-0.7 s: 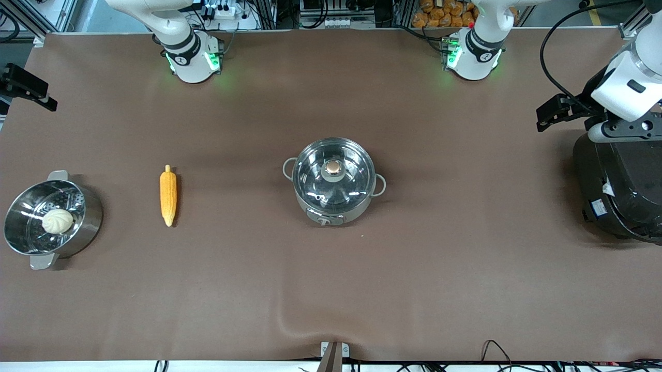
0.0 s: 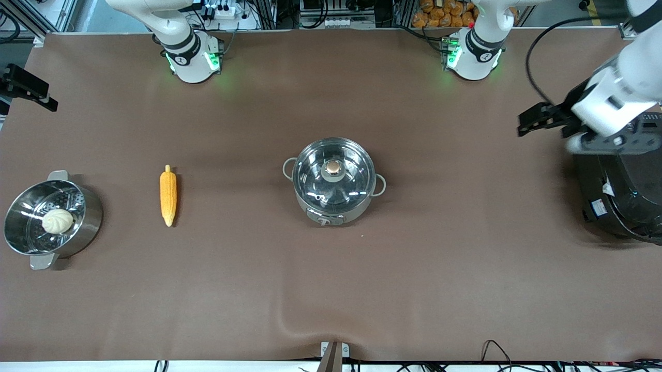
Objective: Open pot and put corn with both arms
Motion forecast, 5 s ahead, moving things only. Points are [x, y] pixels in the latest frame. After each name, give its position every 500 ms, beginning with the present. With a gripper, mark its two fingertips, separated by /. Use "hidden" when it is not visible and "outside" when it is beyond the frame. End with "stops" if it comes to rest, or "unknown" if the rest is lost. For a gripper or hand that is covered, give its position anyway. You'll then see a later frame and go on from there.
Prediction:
yellow corn cob: [169, 195] [169, 195] [169, 195] [169, 195] [169, 195] [168, 195] [162, 192] [171, 193] [183, 194] [184, 195] [192, 194]
glass pot lid with knob: [333, 174] [333, 174] [333, 174] [333, 174] [333, 174] [333, 174] [333, 174] [334, 174] [335, 175] [340, 175] [361, 176]
robot's left gripper: [518, 134]/[559, 135] [428, 149]/[466, 149] [371, 155]/[405, 148] [334, 159]/[365, 150] [317, 166]/[347, 159] [317, 170]/[346, 162] [320, 170]/[345, 164] [325, 176]/[349, 169] [327, 176]/[342, 172] [327, 176]/[342, 172] [348, 173]/[364, 168]
robot's right gripper: [11, 112]/[56, 108] [35, 134]/[76, 131] [102, 182]/[135, 180] [143, 192]/[172, 188] [153, 200]/[180, 195] [161, 196]/[177, 194] [158, 191]/[171, 189] [178, 195]/[190, 194] [182, 193]/[193, 192] [181, 193]/[192, 193] [187, 193]/[198, 193]

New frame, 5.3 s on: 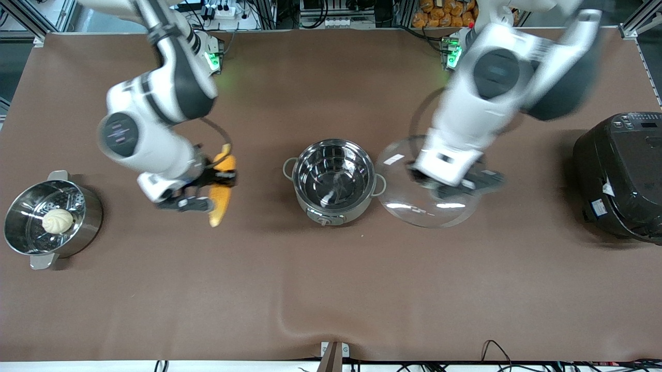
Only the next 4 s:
yellow corn cob: [221, 186] [315, 167] [328, 184] [331, 182] stops
glass pot lid with knob: [428, 182] [496, 209] [477, 200] [472, 196] stops
robot's left gripper: [419, 182]/[438, 178] [501, 211]/[517, 210] [475, 200]/[489, 200] [471, 198]/[484, 197] [486, 207]/[515, 204] [532, 193]/[571, 191] [553, 170]/[596, 169] [557, 147]/[604, 145] [563, 140]/[608, 137]
robot's right gripper: [219, 184]/[231, 185] [313, 161]/[324, 162] [324, 179]/[336, 180] [292, 172]/[324, 179] [208, 178]/[243, 186] [122, 160]/[162, 169] [77, 137]/[119, 144] [36, 122]/[79, 126] [36, 126]/[78, 131]

